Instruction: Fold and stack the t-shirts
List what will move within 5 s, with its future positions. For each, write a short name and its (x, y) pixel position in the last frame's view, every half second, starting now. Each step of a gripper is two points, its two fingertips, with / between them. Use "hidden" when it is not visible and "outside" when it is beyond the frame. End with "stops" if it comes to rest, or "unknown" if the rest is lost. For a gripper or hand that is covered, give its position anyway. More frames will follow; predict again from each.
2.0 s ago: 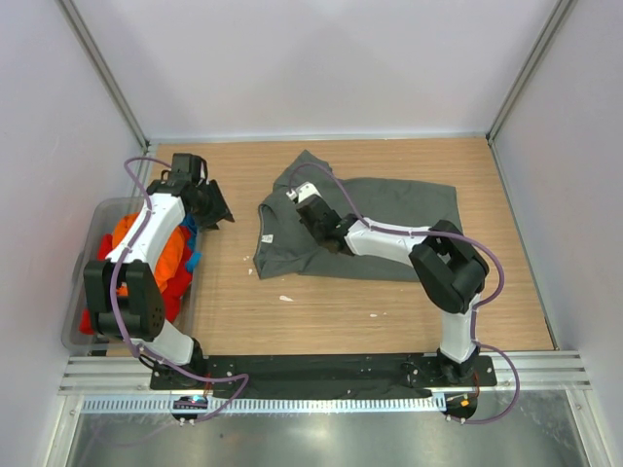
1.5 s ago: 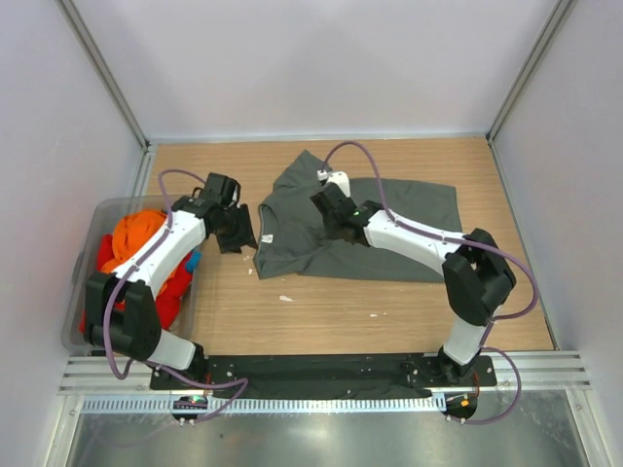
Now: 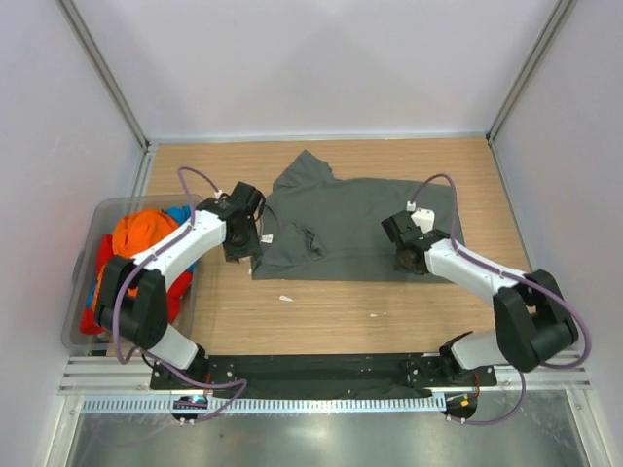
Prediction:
robot's left gripper: (240, 261)/(253, 257) (240, 240)/(252, 233) (240, 251)/(252, 244) (238, 251)/(251, 245) (236, 251)/(249, 245) (237, 251)/(250, 246) (237, 251)/(250, 246) (239, 253)/(252, 248) (262, 233)/(275, 229) (277, 220)/(288, 217) (285, 224)/(296, 223)
robot's right gripper: (405, 267)/(414, 268) (323, 233)/(340, 226) (304, 240)/(318, 228) (313, 237)/(324, 227) (319, 235)/(330, 226) (309, 241)/(324, 230) (322, 245)/(328, 241) (328, 242)/(328, 242) (328, 236)/(333, 235) (327, 235)/(337, 232) (323, 242)/(330, 240)

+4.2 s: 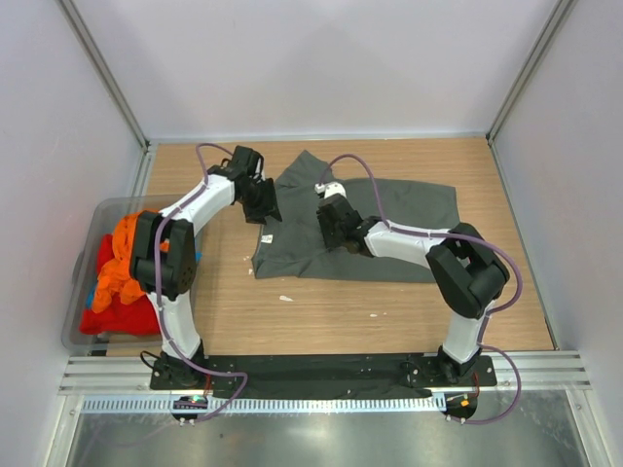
robot's left gripper: (268, 223)/(281, 219) (281, 223)/(292, 222) (288, 223)/(294, 222) (292, 222)/(292, 222) (293, 220)/(293, 220) (293, 218)/(293, 218) (301, 208)/(301, 208) (310, 208)/(310, 208) (296, 206)/(304, 208) (266, 250)/(275, 250) (254, 260)/(262, 260)
robot's right gripper: (328, 236)/(337, 233) (323, 239)/(333, 236) (324, 242)/(328, 241) (324, 241)/(328, 240) (328, 239)/(338, 236) (331, 238)/(331, 238) (336, 240)/(336, 240) (339, 242)/(339, 242) (345, 237)/(353, 237) (394, 252)/(400, 254) (420, 266)/(425, 269)

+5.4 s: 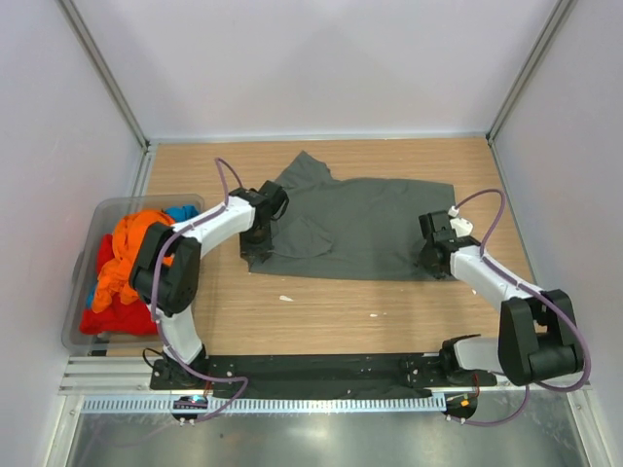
robot's left gripper: (251, 261)/(261, 260) (257, 187)/(273, 183) (263, 185)/(279, 181) (273, 180)/(288, 178) (285, 177)/(293, 175) (290, 175)/(290, 175) (284, 164)/(284, 164) (271, 171)/(283, 167) (254, 170)/(268, 167) (255, 204)/(264, 202) (250, 207)/(259, 205)
robot's right gripper: (422, 266)/(429, 271) (425, 192)/(436, 197) (441, 175)/(452, 180) (440, 179)/(450, 181) (440, 182)/(448, 182) (444, 181)/(444, 181) (448, 179)/(448, 179) (453, 168)/(457, 169) (398, 165)/(408, 166) (316, 197)/(324, 193) (299, 211)/(305, 206)

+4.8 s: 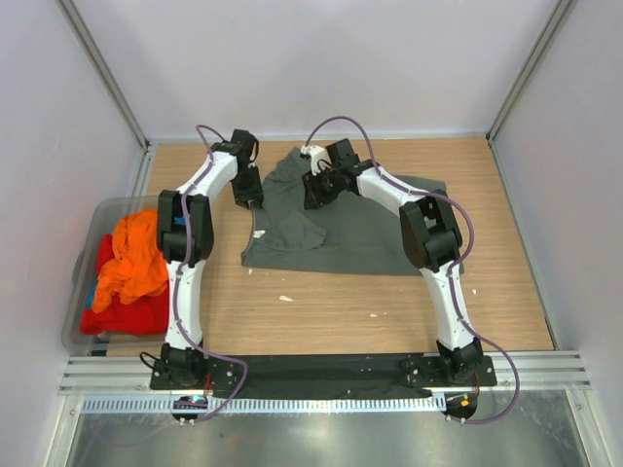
robot's left gripper: (251, 208)/(260, 206) (250, 211)/(259, 208) (249, 211)/(258, 209) (250, 211)/(258, 209) (250, 212)/(258, 209) (249, 187)/(265, 181) (263, 177)/(278, 172) (272, 175)/(285, 170) (273, 172)/(286, 168) stops
robot's right gripper: (304, 208)/(311, 203) (294, 215)/(299, 210) (296, 211)/(296, 211) (290, 204)/(290, 204) (288, 207)/(288, 207) (313, 176)/(325, 168) (396, 159)/(409, 159) (436, 181)/(447, 183) stops

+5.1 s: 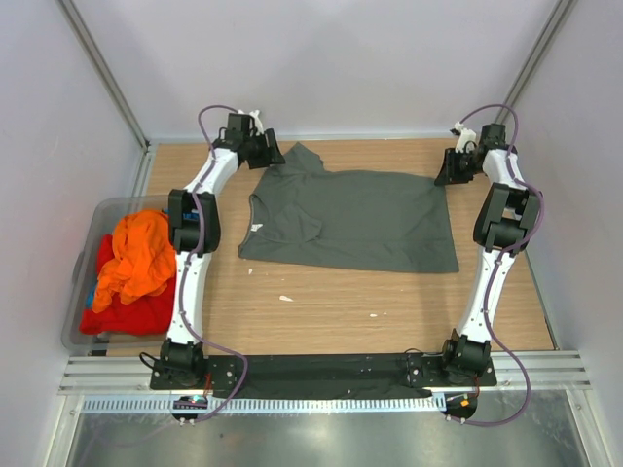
dark grey t-shirt: (348, 215) (348, 215) (348, 213) (348, 212) (348, 211) (348, 215) (348, 222) (348, 226) stops
robot's left gripper: (271, 165)/(284, 161) (267, 159)/(281, 156) (280, 165)/(280, 165) (277, 148)/(277, 148) (276, 160)/(276, 160) (269, 162)/(269, 162) (266, 176)/(266, 176) (263, 186)/(263, 186) (265, 206)/(265, 206) (261, 210)/(264, 210) (264, 209)/(271, 210)
robot's right gripper: (436, 183)/(441, 183) (436, 180)/(442, 180) (436, 178)/(436, 178) (438, 178)/(438, 178) (442, 174)/(442, 174) (449, 178)/(449, 178) (447, 188)/(447, 188) (453, 197)/(453, 197) (453, 209)/(453, 209) (451, 217)/(458, 216) (451, 196)/(460, 198)

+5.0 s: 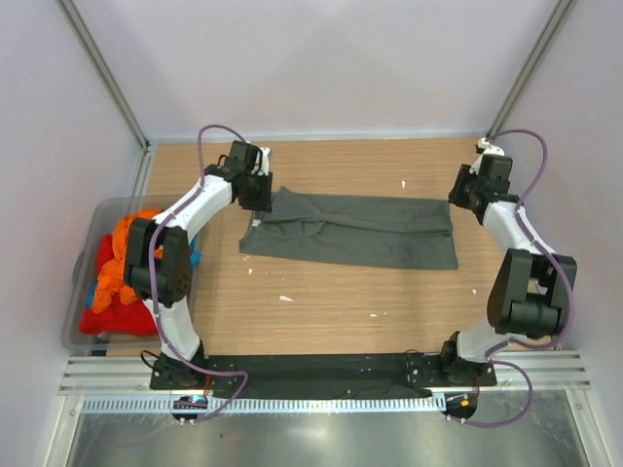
robot's left gripper: (264, 209)/(271, 210) (261, 220)/(268, 220) (259, 217)/(268, 216) (252, 231)/(262, 230) (247, 227)/(261, 225) (260, 194)/(272, 190) (270, 196)/(282, 192) (276, 192)/(287, 190) (278, 194)/(290, 192) (285, 194)/(291, 193) (290, 195)/(293, 195)
robot's right gripper: (451, 196)/(460, 198) (446, 228)/(449, 229) (447, 226)/(450, 227) (448, 234)/(450, 236) (448, 225)/(454, 227) (363, 181)/(371, 182) (317, 187)/(324, 186) (309, 196)/(314, 195) (305, 199)/(309, 198) (306, 199)/(309, 199) (312, 195)/(316, 194)

